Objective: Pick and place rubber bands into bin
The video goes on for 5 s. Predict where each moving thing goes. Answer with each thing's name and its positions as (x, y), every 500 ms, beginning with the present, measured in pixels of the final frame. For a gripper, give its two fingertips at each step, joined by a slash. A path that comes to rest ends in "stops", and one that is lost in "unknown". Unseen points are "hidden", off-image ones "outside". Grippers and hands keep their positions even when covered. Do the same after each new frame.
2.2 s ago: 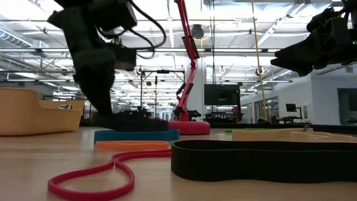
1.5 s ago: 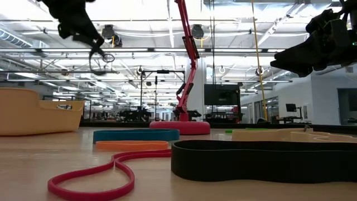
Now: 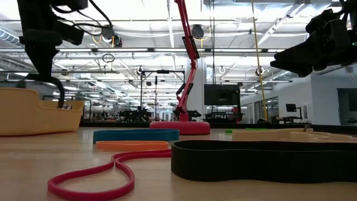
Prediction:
black rubber band: (41, 90) (47, 99) hidden hidden hidden hidden hidden hidden hidden hidden hidden
blue rubber band: (136, 135) (136, 135) (136, 135) (136, 135) (136, 135) (136, 135) (136, 135) (136, 135) (136, 135) (136, 135) (126, 126)
robot's left gripper: (48, 82)/(48, 82) (41, 95)/(41, 95) (30, 111)/(30, 111) (33, 117)/(34, 118) (38, 111)/(39, 115) (67, 94)/(69, 92) (107, 81)/(111, 72) (123, 101)/(128, 94) (119, 140)/(125, 139) (118, 140)/(120, 140) (105, 128)/(105, 127)

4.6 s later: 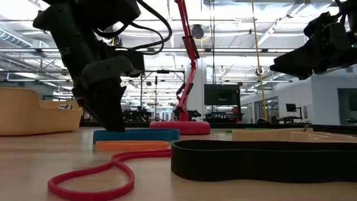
blue rubber band: (136, 135) (125, 124) (81, 74) (64, 68) (41, 84) (38, 97) (39, 104) hidden hidden hidden hidden
robot's left gripper: (118, 140)/(119, 141) (101, 118)/(102, 118) (84, 55)/(84, 55) (68, 50)/(68, 50) (45, 66)/(46, 66) (34, 95)/(34, 95) (35, 97)/(36, 98) (31, 97)/(38, 99) (64, 72)/(67, 70) (109, 23)/(102, 5) (128, 10)/outside

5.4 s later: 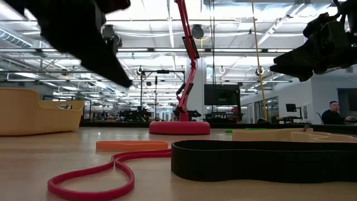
orange rubber band: (132, 146) (132, 146) (132, 146) (132, 146) (132, 146) (133, 70) (83, 52) (50, 80) (43, 105) (43, 109) hidden
robot's left gripper: (130, 85)/(123, 77) (133, 141)/(131, 144) (128, 145)/(124, 149) (120, 150)/(119, 151) (126, 146)/(125, 146) (132, 62)/(132, 61) (87, 49)/(87, 49) (50, 76)/(50, 76) (36, 100)/(36, 100) (36, 100)/(38, 100) (33, 98)/(41, 101)

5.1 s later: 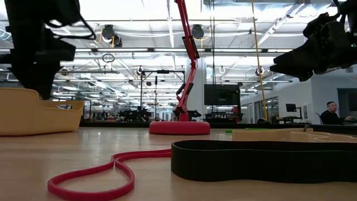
robot's left gripper: (36, 98)/(46, 99) (98, 61)/(99, 48) (124, 48)/(118, 34) (138, 41)/(136, 39) (125, 43)/(125, 42) (113, 67)/(112, 67) (101, 78)/(101, 77) (106, 77)/(104, 77) stops
robot's right gripper: (274, 64)/(271, 70) (274, 64)/(271, 70) (274, 64)/(271, 70) (273, 65)/(271, 70) (273, 43)/(269, 50) (260, 45)/(255, 48) (227, 46)/(220, 46) (207, 61)/(201, 59) (198, 64)/(194, 69) (202, 59)/(192, 68) (186, 63)/(173, 75)

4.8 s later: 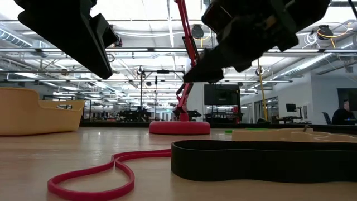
red rubber band: (118, 171) (118, 171) (118, 171) (118, 171) (118, 171) (118, 171) (123, 165) (145, 134) (160, 111) (161, 104) (160, 104)
robot's left gripper: (109, 76)/(106, 74) (97, 85)/(93, 84) (89, 91)/(85, 90) (90, 91)/(87, 90) (91, 90)/(88, 89) (93, 88)/(89, 87) (93, 88)/(90, 87) (102, 80)/(98, 78) (128, 78)/(125, 76) (143, 78)/(142, 69) (160, 72)/(163, 62)
robot's right gripper: (195, 67)/(184, 77) (163, 73)/(151, 85) (159, 108)/(153, 108) (181, 132)/(168, 127) (187, 142)/(174, 135) (184, 170)/(174, 161) (198, 182)/(197, 181) (181, 118)/(181, 118) (166, 51)/(166, 51) (168, 56)/(168, 56) (166, 56)/(166, 56)

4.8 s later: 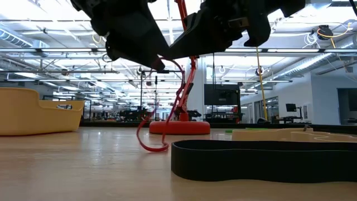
red rubber band: (161, 104) (159, 103) (150, 100) (110, 86) (71, 73) (46, 73) (43, 94) (37, 107) (38, 106) hidden hidden
robot's left gripper: (163, 67)/(167, 54) (161, 68)/(161, 67) (153, 75)/(153, 75) (118, 74)/(118, 74) (69, 50)/(69, 50) (47, 47)/(48, 47) (37, 77)/(37, 77) (25, 101)/(25, 101) (24, 103)/(24, 103) (21, 101)/(22, 103) (29, 93)/(31, 91)
robot's right gripper: (167, 57)/(167, 57) (166, 54)/(166, 54) (164, 52)/(164, 52) (170, 58)/(167, 60) (172, 60)/(169, 63) (172, 60)/(169, 62) (172, 59)/(170, 62) (171, 57)/(171, 64) (177, 51)/(171, 58) (177, 51)/(171, 58) (174, 42)/(170, 54)

